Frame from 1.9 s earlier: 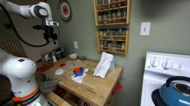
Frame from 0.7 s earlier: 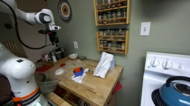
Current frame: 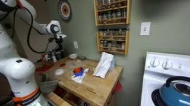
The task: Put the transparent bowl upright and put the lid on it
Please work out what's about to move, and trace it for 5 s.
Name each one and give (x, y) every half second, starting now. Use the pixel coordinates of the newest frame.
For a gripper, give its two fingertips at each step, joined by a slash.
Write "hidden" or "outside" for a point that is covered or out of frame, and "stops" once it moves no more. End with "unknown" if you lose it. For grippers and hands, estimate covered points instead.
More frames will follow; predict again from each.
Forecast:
gripper: (62, 53)/(61, 51) (66, 56)/(66, 53) (67, 61)/(69, 58) (65, 62)/(69, 59) (67, 63)/(70, 60) (68, 65)/(71, 61) (67, 66)/(70, 62) (67, 65)/(71, 63) (66, 62)/(70, 61) (67, 62)/(71, 62) (68, 65)/(72, 65)

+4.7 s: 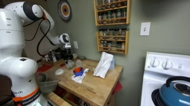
transparent bowl: (70, 64) (68, 65) (65, 66) (64, 67) (64, 67) (64, 67) (65, 66) (66, 64) (68, 63) (70, 62) (70, 62)
gripper: (68, 63)/(72, 63) (68, 65)/(72, 64) (67, 62)/(71, 61) (66, 60)/(70, 59) (64, 62)/(68, 61) (65, 65)/(69, 63) (67, 66)/(68, 66) (68, 63)/(68, 63) (71, 59)/(71, 59) (72, 60)/(73, 59) (69, 57)/(71, 55)

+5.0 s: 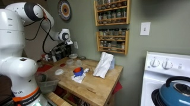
gripper: (69, 57)/(71, 55) (67, 56)/(69, 54) (67, 57)/(66, 54) (66, 59)/(62, 58) (65, 61)/(60, 60) (64, 65)/(59, 64) (61, 69)/(56, 68) (61, 72)/(56, 70) stops

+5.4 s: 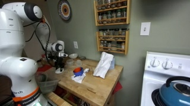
white round lid: (60, 71) (62, 66) (65, 62) (67, 59) (68, 59) (69, 60) (69, 60) (69, 60) (69, 61) (70, 61) (71, 61)
gripper: (61, 71)/(57, 70) (63, 64)/(58, 64) (66, 59)/(62, 59) (69, 59)/(65, 59) (70, 60)/(66, 59) (71, 60)/(67, 59) (71, 60)/(67, 60) (72, 60)/(67, 60) (72, 60)/(67, 60) (74, 60)/(69, 60) (75, 60)/(70, 60)

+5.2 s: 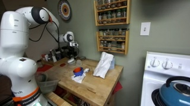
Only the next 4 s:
gripper: (75, 59)/(71, 59) (76, 60)/(72, 59) (77, 60)/(72, 60) (77, 60)/(73, 60) (77, 61)/(72, 60) (76, 61)/(72, 60) (75, 60)/(71, 60) (75, 57)/(70, 57) (71, 51)/(67, 51)

